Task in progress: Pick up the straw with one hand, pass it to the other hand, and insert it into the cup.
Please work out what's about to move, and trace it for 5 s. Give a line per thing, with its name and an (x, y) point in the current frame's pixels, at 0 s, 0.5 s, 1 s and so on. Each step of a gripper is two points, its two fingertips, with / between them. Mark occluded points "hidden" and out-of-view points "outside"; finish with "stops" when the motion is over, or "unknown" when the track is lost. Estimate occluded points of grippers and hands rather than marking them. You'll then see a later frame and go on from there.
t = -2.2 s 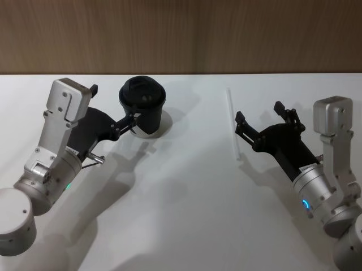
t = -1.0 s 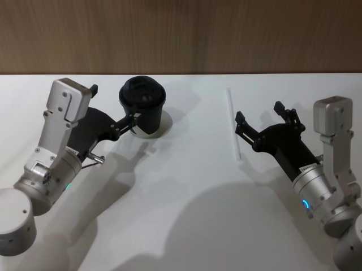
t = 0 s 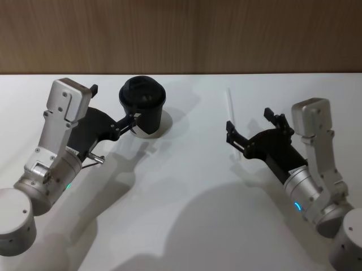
robot's right gripper: (229, 124)/(266, 111) (226, 135)/(262, 122) (227, 137)/(262, 125) (225, 138)/(259, 126) (225, 138)/(259, 126) (229, 138)/(262, 128) (229, 137)/(262, 128) (227, 142)/(260, 133) (232, 142)/(255, 135) (239, 142)/(247, 140) (241, 145)/(242, 145)

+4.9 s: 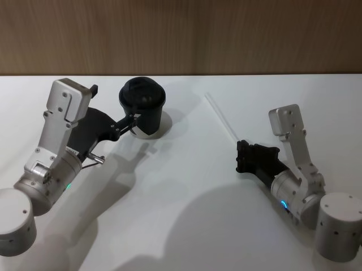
white translucent straw: (227, 124) (226, 109) (220, 76) (209, 46) (192, 33) (165, 30) (143, 29) (135, 29) stops
robot's left gripper: (96, 87)/(134, 106) (96, 87)/(134, 106) (96, 87)/(134, 106) (96, 87)/(134, 106) (96, 87)/(134, 106) (96, 87)/(134, 106) (96, 87)/(134, 106) (94, 84)/(132, 102) (84, 80)/(120, 94) (68, 72)/(98, 84) (65, 52)/(87, 65)
robot's right gripper: (240, 145)/(242, 145) (241, 134)/(242, 134) (239, 104)/(241, 104) (231, 75)/(232, 74) (210, 51)/(211, 50) (178, 44)/(179, 43) (157, 43)/(158, 41) (152, 43)/(153, 42) stops

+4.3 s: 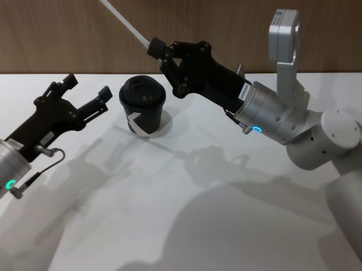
robot's left gripper: (74, 77)/(107, 89) (65, 61)/(90, 73) (66, 40)/(85, 52) (79, 30)/(94, 38) (91, 23)/(105, 27) (102, 16)/(116, 16) (112, 9)/(126, 9) (121, 5)/(130, 4) (124, 1)/(127, 1) (124, 2)/(125, 2) (126, 4)/(126, 4)
robot's right gripper: (150, 43)/(151, 42) (150, 43)/(151, 42) (150, 43)/(151, 42) (150, 43)/(151, 42) (150, 43)/(151, 42) (150, 43)/(151, 42) (150, 43)/(151, 42) (150, 43)/(151, 42) (150, 44)/(151, 42) (149, 44)/(151, 42) (141, 49)/(152, 33)

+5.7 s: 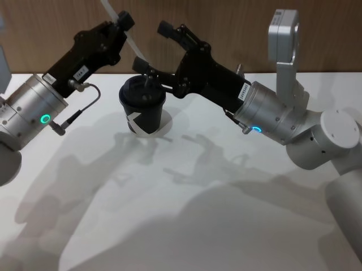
white translucent straw: (127, 35) (125, 41) (126, 42) (129, 44) (132, 45) (135, 46) (137, 47) stops
robot's left gripper: (127, 16)/(129, 16) (128, 26)/(130, 26) (130, 31)/(132, 32) (134, 33)/(136, 34) (138, 38)/(139, 39) (141, 40)/(143, 41) (145, 43)/(147, 43) stops

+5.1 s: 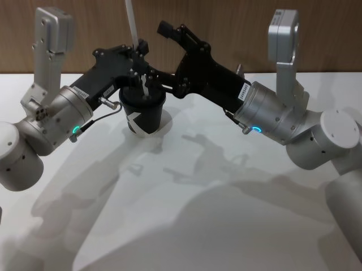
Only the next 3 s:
white translucent straw: (137, 48) (140, 54) (144, 60) (147, 70) (150, 87) stops
robot's left gripper: (143, 43)/(145, 44) (145, 47)/(146, 48) (145, 52)/(151, 55) (134, 54)/(156, 65) (117, 63)/(149, 79) (114, 73)/(145, 90) (119, 76)/(148, 94)
robot's right gripper: (135, 60)/(160, 24) (135, 60)/(160, 24) (135, 60)/(160, 25) (135, 60)/(160, 25) (137, 67)/(163, 33) (156, 85)/(183, 55) (166, 96)/(193, 68)

